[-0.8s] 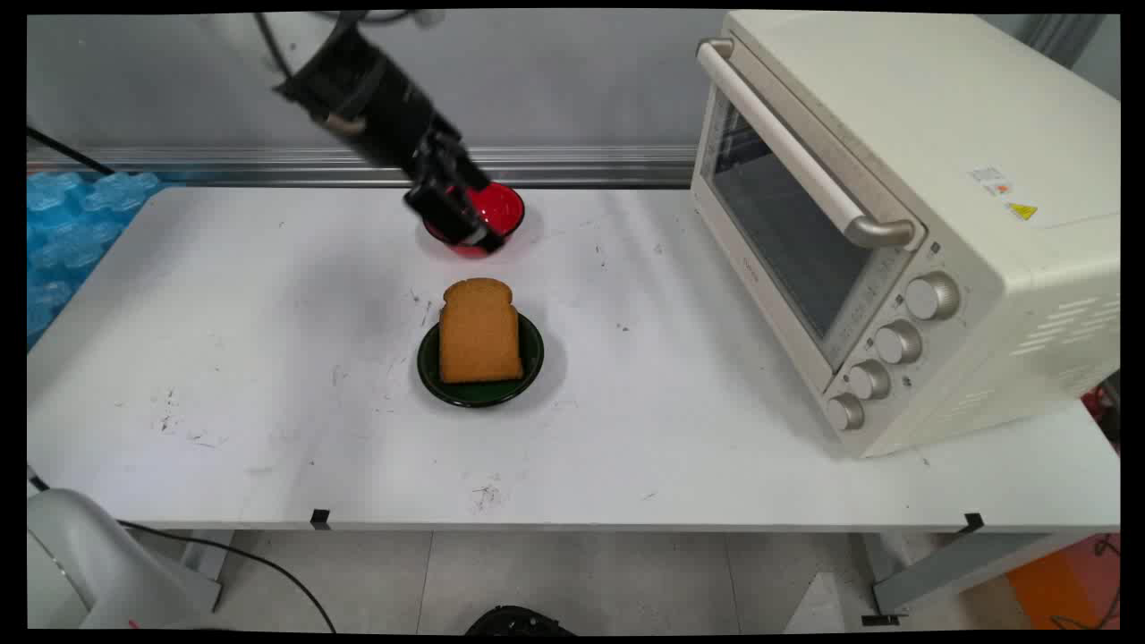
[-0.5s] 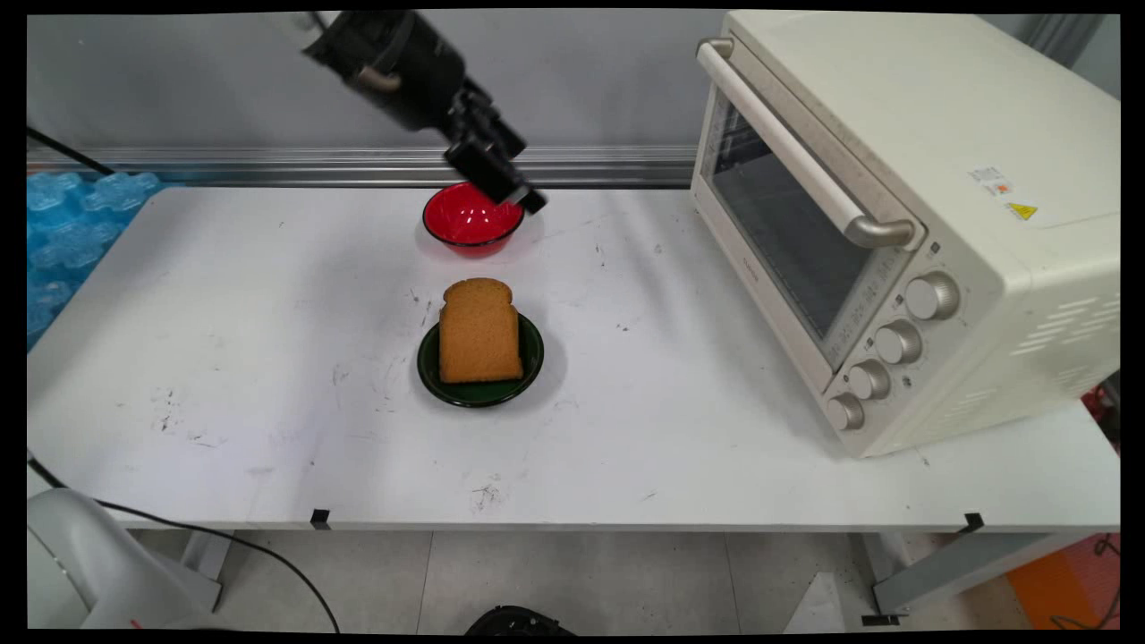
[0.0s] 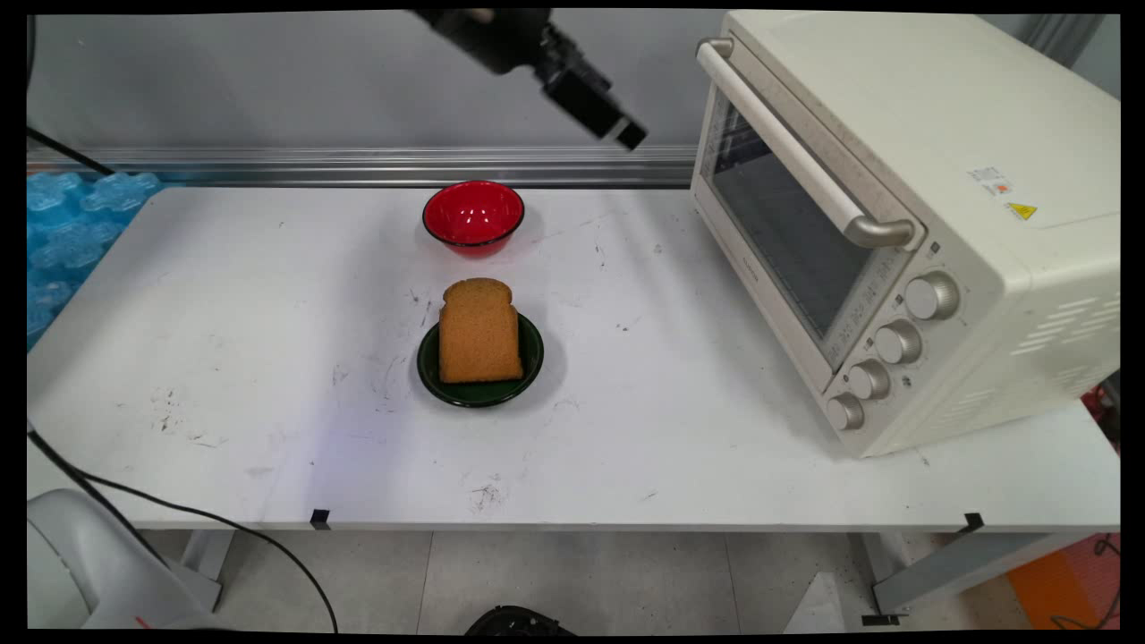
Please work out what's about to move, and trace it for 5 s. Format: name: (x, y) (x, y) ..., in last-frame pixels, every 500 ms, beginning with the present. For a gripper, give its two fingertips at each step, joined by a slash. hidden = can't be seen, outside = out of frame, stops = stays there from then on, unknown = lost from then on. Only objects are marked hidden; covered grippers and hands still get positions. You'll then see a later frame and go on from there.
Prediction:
toaster oven door with glass window and handle: (794, 207) (794, 207) (794, 207) (794, 207) (794, 207) (794, 207) (789, 210) (773, 217) (753, 227) (735, 238) (716, 249)
black robot gripper: (635, 141)/(628, 127) (709, 100)/(711, 88) (764, 87)/(770, 76) (797, 100)/(804, 91) (804, 117)/(811, 108) (801, 131)/(810, 123) (789, 143)/(797, 134) (758, 163)/(767, 154) (719, 188)/(728, 179) (688, 207)/(697, 198) (657, 226)/(666, 217)

